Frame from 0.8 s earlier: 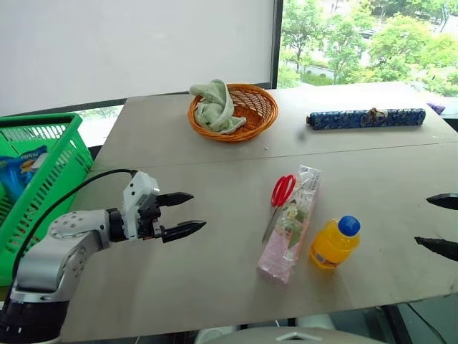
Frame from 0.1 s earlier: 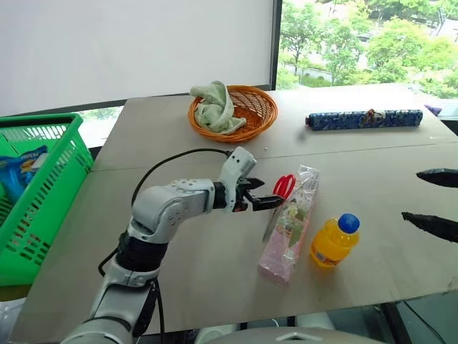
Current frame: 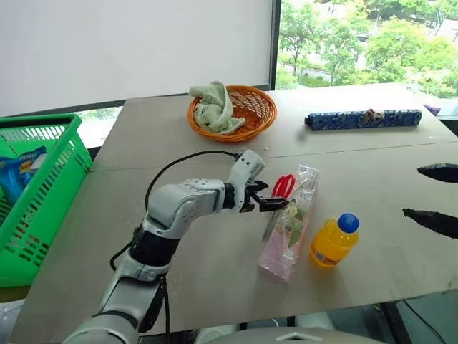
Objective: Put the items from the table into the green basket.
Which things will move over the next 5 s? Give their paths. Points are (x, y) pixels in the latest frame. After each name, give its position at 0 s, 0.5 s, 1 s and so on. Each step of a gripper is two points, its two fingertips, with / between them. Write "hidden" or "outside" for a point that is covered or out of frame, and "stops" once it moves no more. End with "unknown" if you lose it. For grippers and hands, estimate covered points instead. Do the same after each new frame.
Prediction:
red-handled scissors: (279, 203) (288, 199) (184, 163) (185, 172) (184, 177) (180, 178) (178, 179) (180, 177) (182, 177) stops
pink plastic package: (290, 225) (298, 227) (298, 227) (302, 228) (302, 227) (296, 226) (289, 221) (222, 131) (148, 131) (77, 160) (6, 188)
left gripper: (269, 186)/(289, 202) (287, 193)/(290, 196) (182, 161)/(180, 175) (235, 183)/(235, 190) (279, 211)/(281, 215) (293, 233)/(295, 238) (286, 228)/(288, 233) (225, 152)/(228, 156) (222, 147)/(227, 159) (237, 165)/(245, 186) (252, 183)/(263, 213)
right gripper: (417, 170)/(402, 209) (411, 169)/(396, 211) (393, 168)/(379, 209) (394, 172)/(380, 214) (400, 183)/(385, 225) (412, 190)/(397, 233) (419, 160)/(411, 201) (366, 116)/(364, 159) (360, 114)/(356, 155) (368, 123)/(361, 162) (377, 133)/(366, 169)

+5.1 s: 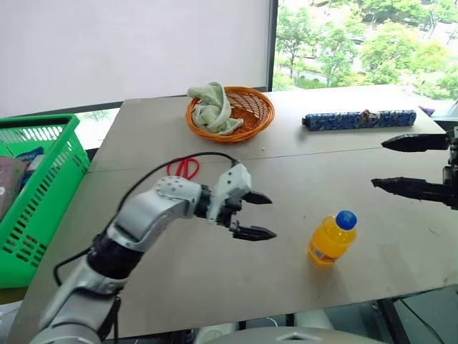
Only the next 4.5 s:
red-handled scissors: (181, 178) (168, 184) (161, 186) (161, 186) (161, 186) (165, 184) (171, 182) (182, 176) (193, 171) (195, 170)
pink plastic package: (5, 191) hidden hidden hidden hidden hidden (1, 189) hidden (19, 173) (13, 171)
orange juice bottle with blue cap: (332, 239) (323, 234) (320, 232) (320, 232) (321, 230) (288, 193) (236, 133) (66, 85) (7, 97) (10, 167)
left gripper: (273, 202)/(277, 235) (299, 210)/(299, 244) (317, 216)/(317, 253) (319, 218)/(319, 253) (317, 221)/(320, 250) (285, 190)/(290, 212) (234, 136)/(247, 151) (69, 95)/(89, 96) (6, 104)/(19, 102) outside
right gripper: (381, 144)/(371, 181) (400, 188)/(392, 230) (408, 199)/(402, 245) (433, 180)/(426, 222) (441, 169)/(434, 210) (412, 128)/(399, 168) (362, 63)/(338, 100) (311, 47)/(291, 91) (281, 43)/(263, 91) (275, 42)/(258, 92)

